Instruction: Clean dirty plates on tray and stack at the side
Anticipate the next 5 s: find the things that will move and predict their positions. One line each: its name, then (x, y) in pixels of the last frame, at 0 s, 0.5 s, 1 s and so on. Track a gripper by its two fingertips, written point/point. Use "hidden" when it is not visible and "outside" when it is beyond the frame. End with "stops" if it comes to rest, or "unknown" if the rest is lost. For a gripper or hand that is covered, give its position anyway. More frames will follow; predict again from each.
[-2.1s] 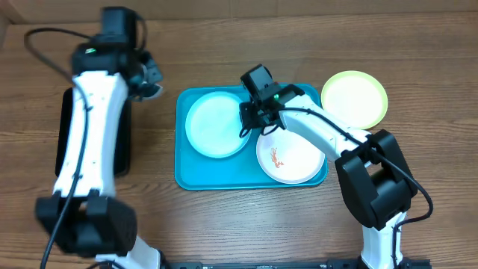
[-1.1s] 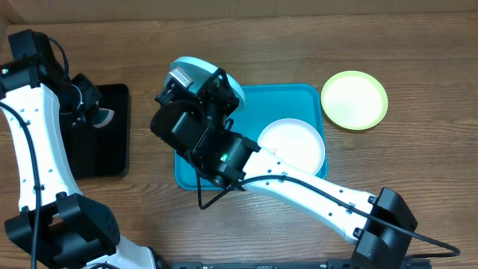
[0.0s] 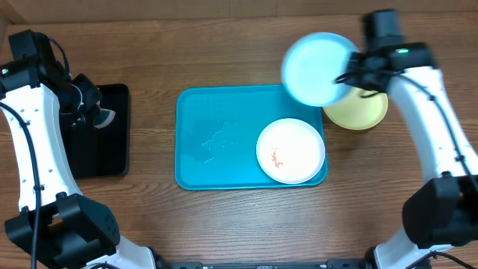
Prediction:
light blue plate: (320, 69) (361, 102) (354, 99) stops
white plate: (291, 151) (291, 151) (291, 151) (291, 151) (289, 151) (284, 151) (274, 149) (262, 141) (241, 136) stops
green and pink sponge: (102, 115) (105, 114) (110, 111) (113, 111) (113, 111) (113, 110) (122, 106) (140, 99) (191, 108) (225, 125) (234, 131)
robot's left gripper: (97, 112)/(97, 112) (99, 110)/(99, 110) (105, 109)/(105, 108) (108, 108)/(108, 107) (108, 108)/(108, 107) (108, 108)/(108, 107) (110, 107)/(111, 107) (138, 99)/(138, 99) (200, 110)/(200, 110) (230, 124)/(230, 124) (231, 130)/(231, 130)
robot's right gripper: (363, 80)/(363, 80) (387, 111)/(396, 116) (320, 122)/(335, 127) (305, 130)/(324, 127) (306, 138)/(321, 133) (304, 152)/(317, 150) (303, 160)/(312, 161) (293, 147)/(294, 147) (273, 137)/(274, 137) (272, 135)/(279, 136) (275, 134)/(278, 134)

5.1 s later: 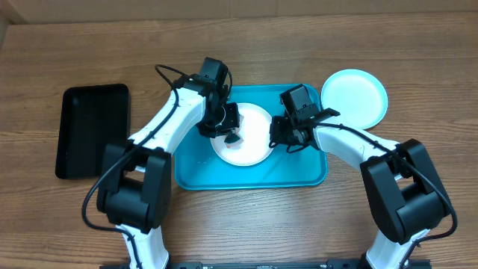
white plate: (242, 134) (242, 134) (241, 133) (244, 128) (243, 133) (245, 131) (247, 128) (243, 117) (240, 106) (269, 89) (339, 80)
green and pink sponge: (235, 132) (244, 139) (223, 133) (246, 122) (252, 129) (202, 107) (154, 89) (124, 95) (94, 102) (75, 106) (76, 105)
robot's left gripper: (233, 132)/(233, 132) (245, 138)/(245, 138) (211, 133)/(211, 133) (255, 121)/(255, 121) (250, 134)/(250, 134) (192, 114)/(192, 114) (129, 81)/(129, 81) (65, 104)/(66, 103) stops
robot's right gripper: (276, 134)/(277, 135) (276, 134)/(276, 134) (273, 135)/(273, 135) (277, 133)/(277, 133) (275, 134)/(276, 134) (273, 135)/(273, 135) (283, 114)/(283, 114) (245, 78)/(245, 78) (235, 62)/(235, 62) (288, 84)/(288, 84) (393, 94)/(393, 94)

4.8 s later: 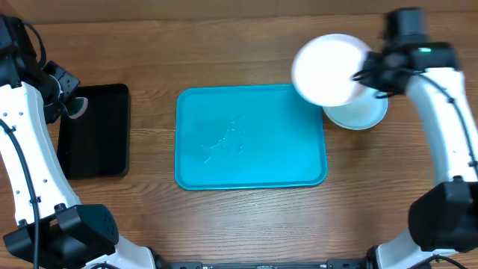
white plate: (332, 70) (355, 99) stops
green and pink sponge: (76, 105) (75, 105) (83, 109) (93, 126) (98, 136) stops
robot's left gripper: (68, 103)/(68, 102) (68, 102)/(68, 102) (78, 105)/(78, 105) (91, 134)/(97, 129) (75, 147)/(101, 121) (80, 109)/(115, 83) (117, 146)/(167, 132) (78, 217)/(124, 190) stops
robot's right gripper: (373, 81)/(373, 81) (381, 102)/(393, 110) (324, 103)/(336, 110) (285, 111)/(299, 114) (289, 101)/(305, 104) (335, 116)/(357, 119) (341, 160)/(381, 163) (345, 145)/(386, 148) (346, 145)/(386, 148) (345, 148)/(386, 152) (348, 148)/(385, 152)

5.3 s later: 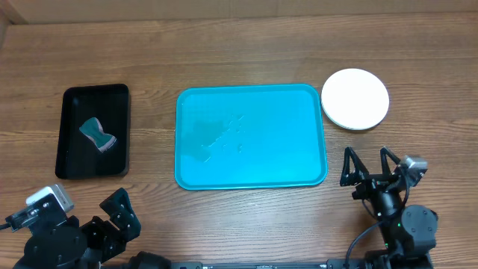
robot's left gripper: (78, 219)/(123, 192) (78, 219)/(123, 192) (78, 219)/(123, 192) (78, 219)/(123, 192) (78, 225)/(123, 198) (89, 194)/(137, 178) (117, 153)/(162, 151) (127, 153)/(168, 151) (133, 159)/(174, 158) stops

